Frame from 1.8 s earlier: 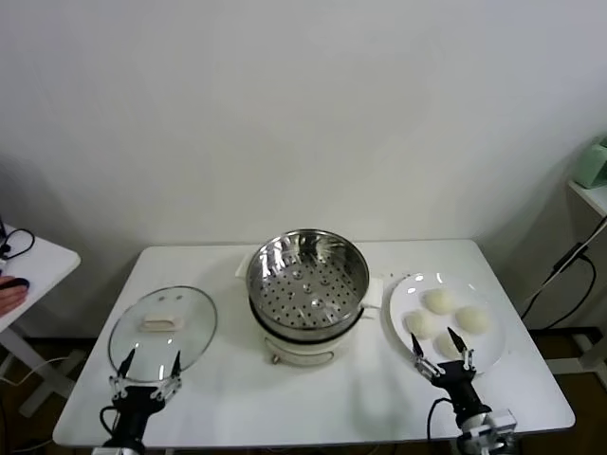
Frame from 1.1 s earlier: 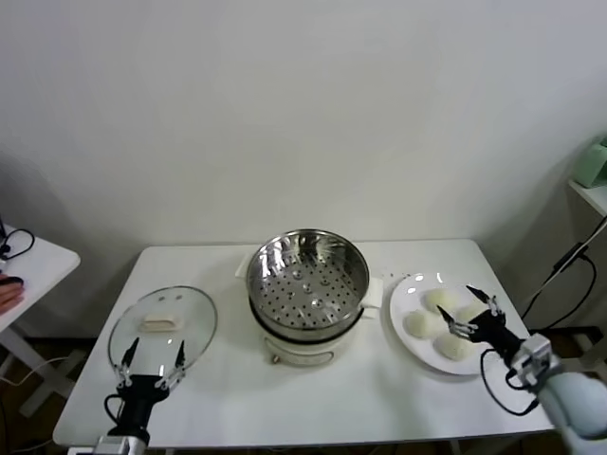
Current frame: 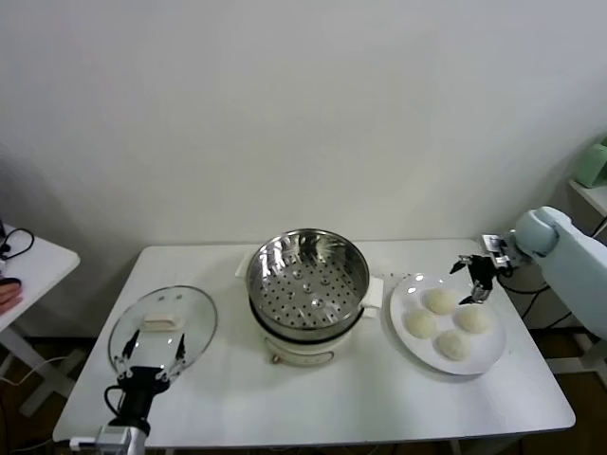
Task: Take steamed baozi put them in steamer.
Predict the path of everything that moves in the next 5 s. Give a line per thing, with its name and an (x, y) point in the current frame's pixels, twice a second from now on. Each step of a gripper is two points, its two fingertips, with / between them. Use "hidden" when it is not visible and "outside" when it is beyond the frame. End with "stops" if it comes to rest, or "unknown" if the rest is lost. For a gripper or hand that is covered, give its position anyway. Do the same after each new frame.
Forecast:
white baozi: (439, 301) (439, 301) (438, 301) (438, 297) (437, 275) (405, 257) (351, 241) (321, 245) (313, 258) (312, 262) (312, 263)
robot's right gripper: (447, 276)/(456, 307) (439, 283)/(450, 312) (435, 288)/(446, 316) (432, 292)/(441, 316) (432, 269)/(442, 293) (392, 210)/(412, 231) (324, 226)/(351, 241) (301, 249)/(330, 257) (298, 261)/(326, 265) (294, 267)/(327, 271) (300, 252)/(334, 259)

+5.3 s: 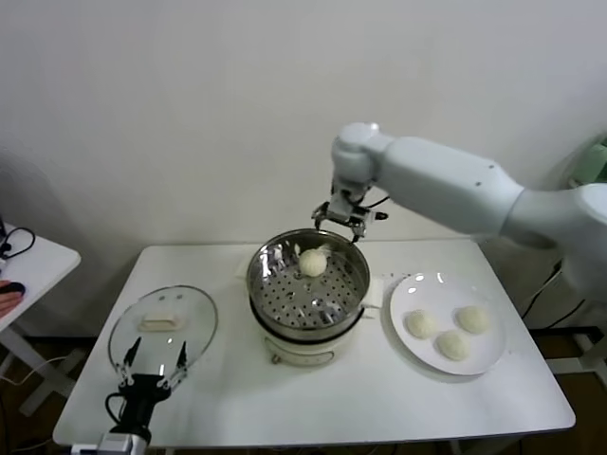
white baozi: (420, 323) (420, 323) (420, 323) (420, 323) (420, 324) (419, 311) (417, 290) (399, 258) (353, 226) (306, 256) (284, 282)
robot's left gripper: (137, 341)/(180, 344) (133, 333)/(178, 334) (128, 339)/(173, 339) (126, 344)/(171, 343) (129, 342)/(174, 341) (129, 342)/(174, 341) (128, 344)/(173, 343) (137, 345)/(181, 344) (149, 338)/(193, 339) (154, 335)/(198, 337) (153, 335)/(197, 336)
robot's right gripper: (328, 229)/(360, 248) (395, 240)/(414, 270) (414, 286)/(429, 316) (412, 307)/(427, 337) (411, 313)/(425, 341) (410, 315)/(422, 340) (411, 299)/(422, 324) (397, 231)/(404, 255) (340, 220)/(343, 244) (294, 255)/(297, 279) (278, 275)/(281, 300)

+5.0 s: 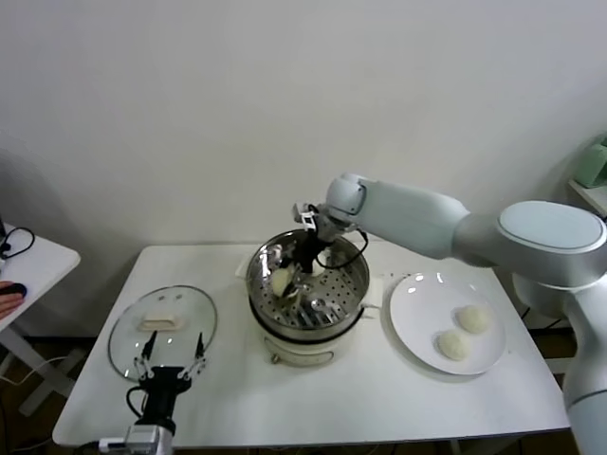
white baozi: (453, 344) (453, 344) (453, 344) (453, 344) (453, 344) (453, 344) (453, 344) (453, 344) (452, 341) (438, 304) (410, 254)
robot's right gripper: (278, 275)/(281, 300) (276, 279)/(280, 304) (281, 276)/(287, 306) (313, 251)/(322, 281) (393, 258)/(408, 292) (439, 301)/(456, 335) (449, 325)/(467, 359) (443, 330)/(461, 363) (443, 332)/(457, 358) (433, 314)/(448, 338) (397, 238)/(422, 256)

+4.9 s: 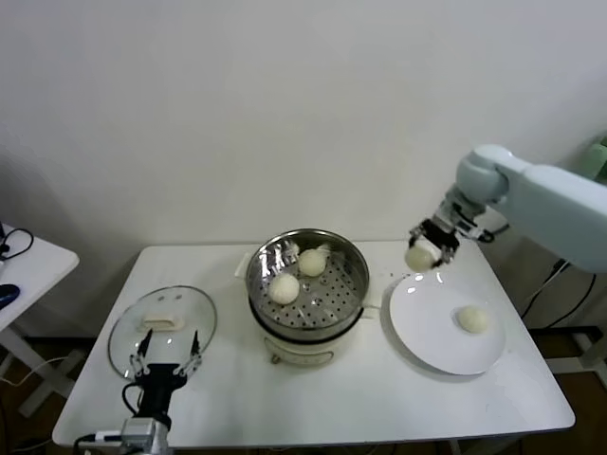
white baozi: (420, 257) (368, 242) (323, 283) (318, 304) (316, 313) stops
robot's right gripper: (406, 249)/(429, 269) (351, 244)/(381, 250) (307, 287)/(337, 284) (299, 315)/(328, 308) (301, 321)/(331, 315) (301, 321)/(331, 315) (297, 324)/(334, 317) (298, 296)/(337, 293) (356, 240)/(390, 264) (438, 253)/(457, 285) (477, 283)/(493, 314)

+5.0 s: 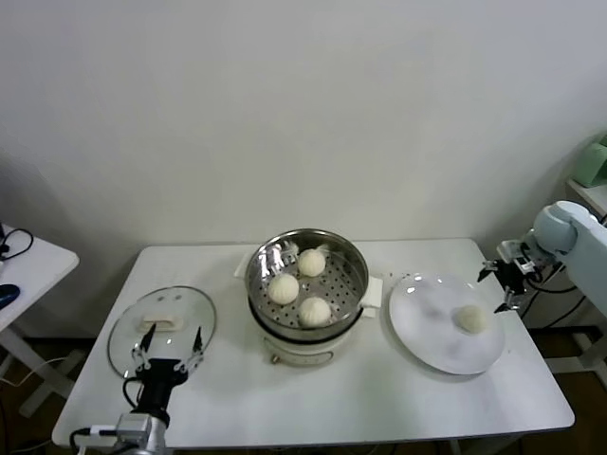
white baozi: (473, 318) (473, 318) (472, 315) (471, 312) (461, 298) (421, 242) (366, 233) (338, 258) (340, 281) stops
robot's left gripper: (152, 328)/(195, 330) (150, 331)/(194, 332) (150, 332)/(193, 334) (153, 333)/(195, 335) (154, 331)/(197, 334) (161, 329)/(204, 331) (166, 327)/(209, 329) stops
robot's right gripper: (477, 283)/(493, 314) (473, 302)/(487, 333) (466, 306)/(479, 336) (465, 309)/(475, 332) (462, 296)/(470, 319) (424, 236)/(429, 258) (357, 221)/(360, 242) (334, 257)/(337, 279) (337, 276)/(340, 297) (339, 276)/(343, 297) (337, 270)/(342, 298)

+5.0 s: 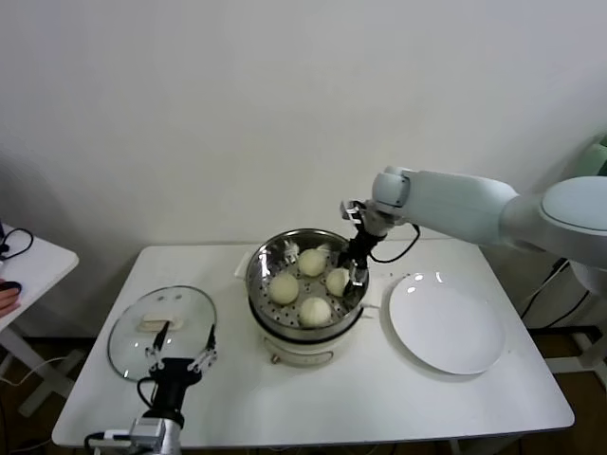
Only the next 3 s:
robot's left gripper: (165, 325)/(209, 327) (162, 327)/(206, 329) (157, 322)/(201, 324) (151, 310)/(196, 312) (157, 306)/(201, 311) (159, 308)/(202, 312) (155, 304)/(198, 307)
robot's right gripper: (337, 270)/(342, 298) (332, 259)/(337, 288) (337, 240)/(341, 271) (352, 224)/(349, 257) (390, 213)/(374, 245) (416, 220)/(387, 242) (456, 277)/(420, 284)

